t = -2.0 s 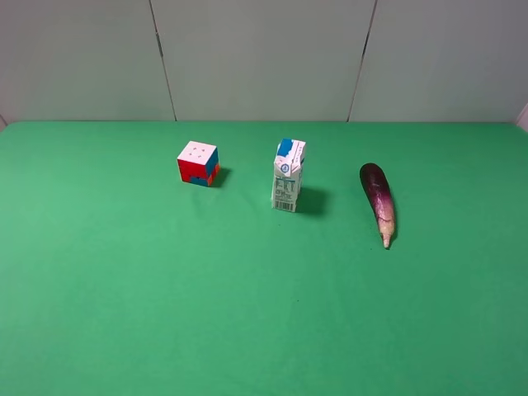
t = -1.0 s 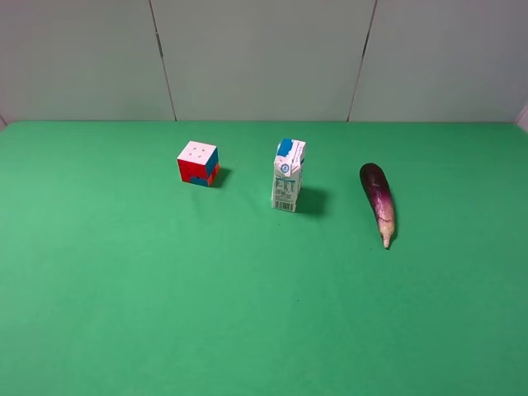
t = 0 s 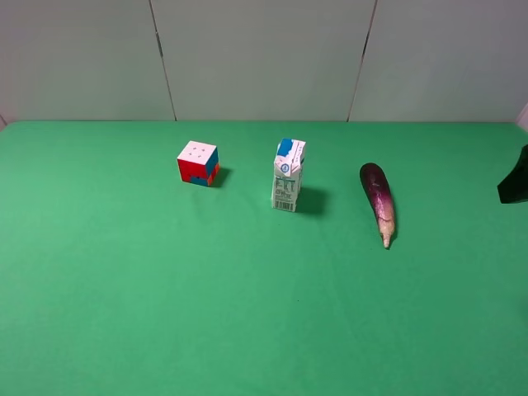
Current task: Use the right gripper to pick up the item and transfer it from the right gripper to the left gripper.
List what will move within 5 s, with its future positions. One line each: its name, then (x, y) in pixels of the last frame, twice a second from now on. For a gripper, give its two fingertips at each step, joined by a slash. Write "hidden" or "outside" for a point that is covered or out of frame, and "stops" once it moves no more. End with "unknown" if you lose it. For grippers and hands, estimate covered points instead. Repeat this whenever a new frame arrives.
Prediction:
purple eggplant: (379, 202) (379, 202) (379, 202) (379, 202) (379, 202) (378, 202) (377, 202) (380, 195) (388, 180) (397, 165) (429, 139)
right gripper: (502, 201)/(526, 196) (429, 186)/(483, 179) (388, 192)/(452, 183) (373, 215)/(431, 206) (365, 230)/(420, 221) (363, 238)/(414, 229) (373, 236)/(403, 229) (383, 227)/(403, 222) (391, 214)/(412, 209) (400, 201)/(421, 195) (433, 182)/(458, 175)

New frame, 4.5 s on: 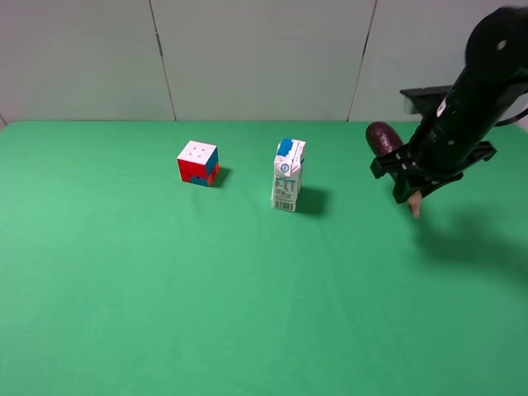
purple eggplant: (396, 166) (428, 140) (418, 157) (388, 173) (357, 190) (332, 201) (310, 215) (300, 220) (294, 221) (287, 221) (282, 222)
left gripper: outside outside outside outside outside outside (5, 176)/(20, 280) (85, 145)/(92, 236) (140, 156)/(149, 246) (194, 168)/(207, 255) (236, 175)/(252, 260)
right gripper: (398, 201)/(420, 196) (432, 183)/(456, 176) (431, 203)/(453, 191) (411, 218)/(429, 201) (391, 233)/(404, 210) (371, 243)/(382, 217) (352, 257)/(362, 228) (344, 262)/(354, 234) (339, 264)/(348, 234) (334, 266)/(343, 235) (330, 267)/(339, 236)

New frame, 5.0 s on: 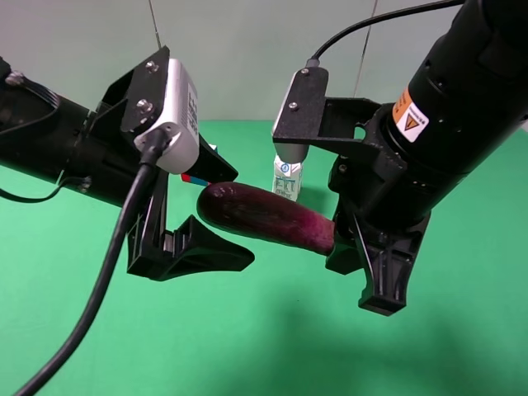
purple eggplant: (282, 222) (281, 223) (279, 220) (278, 220) (277, 213) (276, 210) stops
left gripper: (236, 175)/(252, 260) (239, 184)/(248, 246) (234, 193)/(246, 247) (233, 194)/(245, 246) (234, 189)/(246, 240) (234, 186)/(247, 237) stops
right gripper: (330, 267)/(339, 236) (329, 267)/(338, 236) (324, 259)/(331, 225) (322, 256)/(329, 222) (307, 276)/(306, 201) (299, 279)/(299, 180) (323, 248)/(342, 155) (351, 218)/(391, 131) outside outside outside

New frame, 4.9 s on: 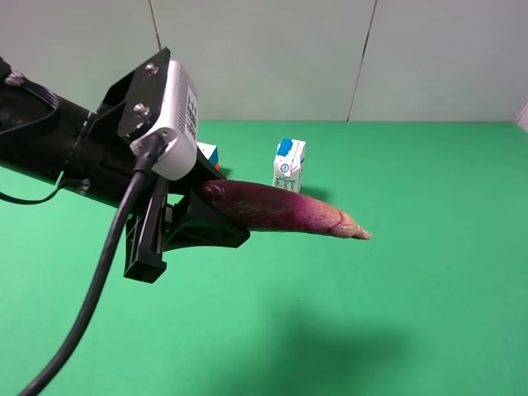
purple eggplant: (277, 210) (276, 202) (276, 195) (241, 123) (176, 56) (138, 73) (108, 78) (88, 73) (71, 84) (71, 127) (93, 162)
left gripper: (234, 186)/(248, 236) (234, 181)/(248, 229) (233, 177)/(248, 223) (213, 126)/(229, 150) (157, 66)/(175, 82) (120, 80)/(143, 96) (89, 82)/(115, 96) (66, 77)/(94, 88) (49, 87)/(79, 97) (50, 128)/(80, 138) (75, 161)/(102, 171)

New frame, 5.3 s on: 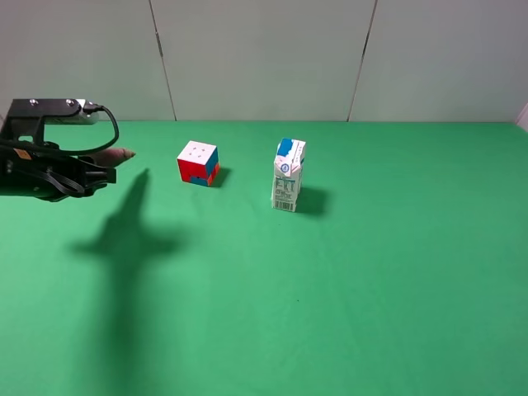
purple eggplant: (97, 163) (107, 182) (115, 195) stops
left gripper: (80, 162)/(107, 172) (76, 167)/(117, 181) (72, 170)/(127, 190) outside outside outside outside outside outside outside outside

